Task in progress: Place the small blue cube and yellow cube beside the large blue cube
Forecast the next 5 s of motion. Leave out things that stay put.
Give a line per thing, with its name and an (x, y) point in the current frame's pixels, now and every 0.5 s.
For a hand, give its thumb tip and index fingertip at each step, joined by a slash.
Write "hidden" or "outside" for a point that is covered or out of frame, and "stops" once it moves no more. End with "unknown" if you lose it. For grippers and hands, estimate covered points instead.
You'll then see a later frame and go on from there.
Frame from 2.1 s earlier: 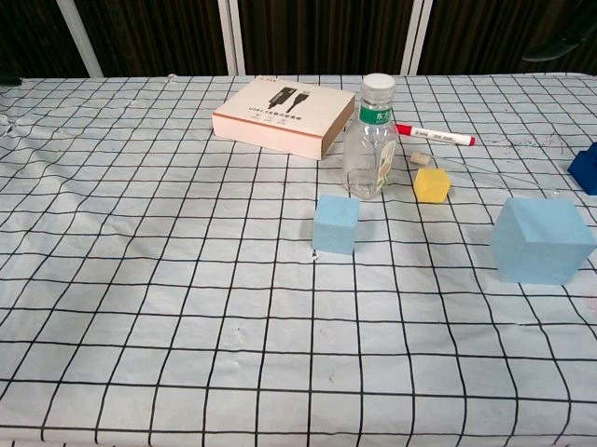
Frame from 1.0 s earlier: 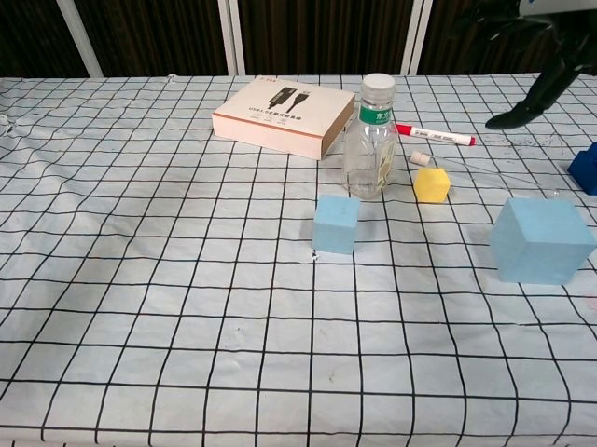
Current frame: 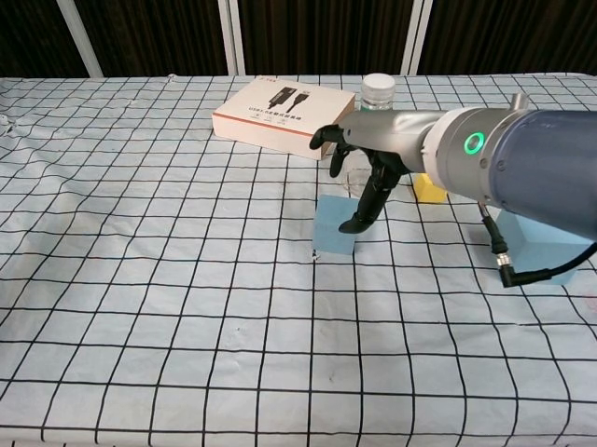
small blue cube: (336, 224) (336, 227) (336, 227) (331, 228) (338, 229) (386, 225) (429, 227) (453, 235) (461, 239) (466, 244) (474, 244)
right robot hand: (340, 229)/(333, 176) (338, 241)/(341, 199) (329, 244)/(338, 201) (318, 241)/(329, 203) (325, 241)/(332, 201) (375, 239)/(378, 197) (419, 242)/(420, 200) (445, 249)/(444, 208) (453, 253)/(451, 211) (462, 259)/(455, 217) (470, 258)/(461, 218)

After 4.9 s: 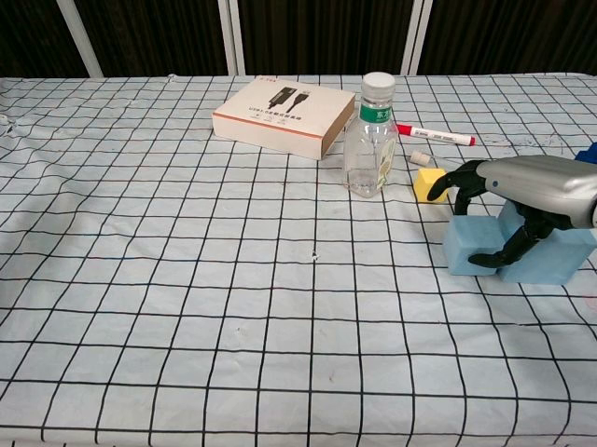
small blue cube: (473, 245) (478, 242) (484, 244) stops
right robot hand: (469, 259)/(460, 218) (472, 256)/(465, 216) (479, 258)/(470, 217) (483, 259)/(469, 216) (475, 243)/(453, 198) (451, 184)/(436, 145) (432, 166)/(425, 135) (431, 185)/(428, 163) (429, 192)/(429, 171) (426, 194)/(427, 171) (421, 189)/(426, 169)

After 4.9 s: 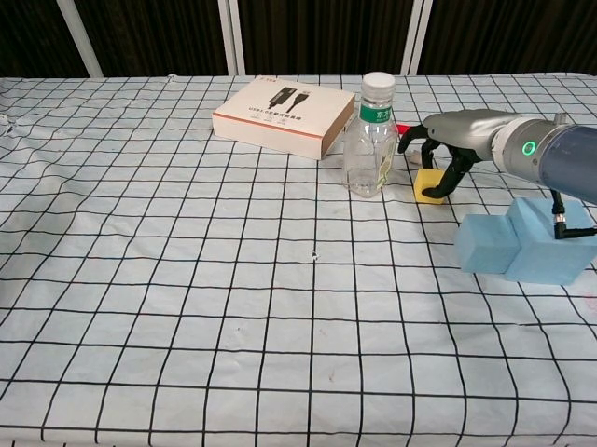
yellow cube: (430, 186) (425, 174) (440, 170) (452, 193) (442, 211) (437, 228) (437, 235) (444, 242) (449, 245) stops
right robot hand: (423, 192)/(427, 171) (417, 180)/(423, 158) (431, 176)/(437, 151) (442, 200)/(449, 173) (432, 219)/(439, 191) (428, 239)/(433, 210) (428, 246)/(433, 216) (434, 252)/(438, 223) (440, 255)/(444, 226) (443, 255)/(447, 225) (444, 258)/(444, 228)

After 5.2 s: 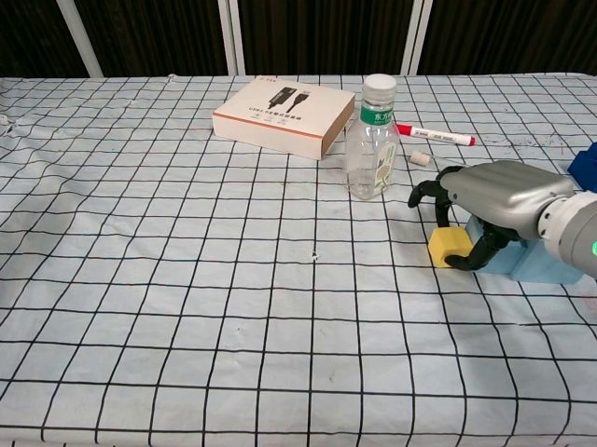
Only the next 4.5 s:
right robot hand: (445, 259)/(443, 229) (440, 259)/(435, 229) (433, 259)/(426, 227) (428, 261)/(420, 229) (430, 274)/(418, 240) (438, 280)/(429, 248) (442, 279)/(434, 248) (443, 277)/(431, 241) (448, 258)/(423, 197) (509, 180)/(488, 103)

